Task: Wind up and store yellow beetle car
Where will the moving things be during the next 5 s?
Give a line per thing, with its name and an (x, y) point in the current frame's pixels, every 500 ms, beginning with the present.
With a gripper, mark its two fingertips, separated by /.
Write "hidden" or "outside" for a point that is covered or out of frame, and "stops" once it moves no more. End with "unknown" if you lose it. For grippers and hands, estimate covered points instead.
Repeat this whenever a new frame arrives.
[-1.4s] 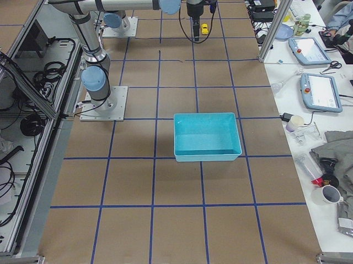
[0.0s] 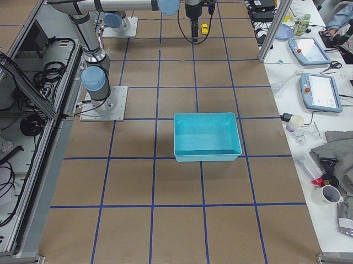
robot's left gripper: outside outside outside/(193, 2) outside/(193, 3) outside/(193, 5) outside/(195, 5) outside/(198, 6) (198, 6)/(205, 11) (200, 14)/(210, 18) (198, 20)/(209, 23) (199, 25)/(210, 27)

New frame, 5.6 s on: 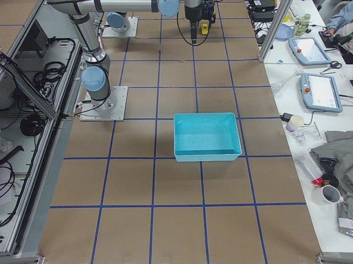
yellow beetle toy car: (205, 29) (205, 27) (205, 27) (206, 31) (206, 34) (206, 35) (205, 37) (205, 34) (205, 31) (205, 28) (206, 27)
robot's left gripper: (199, 29)/(210, 30) (201, 30)/(208, 31) (203, 29)/(209, 29) (204, 32)/(210, 32) (203, 37)/(209, 37) (202, 39)/(208, 39) (202, 39)/(208, 39) (203, 37)/(208, 37) (203, 35)/(208, 35) (203, 32)/(208, 32) (203, 30)/(208, 31)

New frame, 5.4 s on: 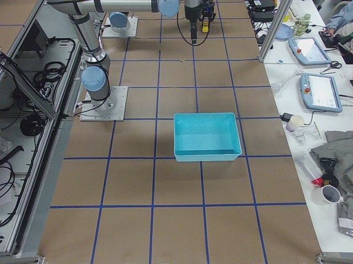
yellow beetle toy car: (206, 26) (206, 36) (206, 51) (205, 74) (205, 97) (205, 110) stops
robot's left gripper: (203, 30)/(208, 30) (201, 27)/(211, 27) (203, 19)/(214, 20) (201, 6)/(210, 9) outside outside outside outside outside outside outside
robot's right gripper: (194, 34)/(194, 44) (194, 34)/(194, 44) (194, 34)/(194, 44) (194, 34)/(194, 44) (194, 34)/(194, 44) (194, 34)/(194, 44) (194, 33)/(196, 44) (196, 37)/(199, 47) (195, 54)/(200, 64) (197, 78)/(208, 86) (198, 96)/(213, 99)

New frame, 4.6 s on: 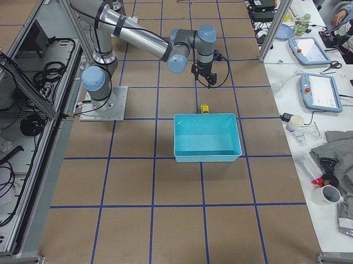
yellow beetle toy car: (205, 110) (205, 110) (205, 109) (207, 106) (209, 103) (210, 107) (210, 119) (207, 130) (204, 140) stops
robot's right gripper: (197, 80)/(209, 88) (199, 98)/(214, 101) (201, 109)/(216, 108) (200, 111)/(212, 110) (203, 109)/(210, 108) (207, 98)/(215, 98) (205, 119)/(214, 119) (201, 140)/(209, 139) (199, 141)/(207, 141) (199, 132)/(216, 130) (202, 100)/(221, 101)

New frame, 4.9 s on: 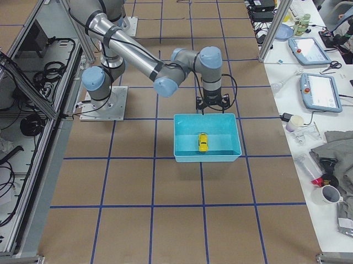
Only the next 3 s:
robot's right gripper: (204, 112)/(222, 111) (198, 66)/(213, 74) (196, 40)/(203, 51) (195, 32)/(197, 42) (198, 32)/(198, 42) stops

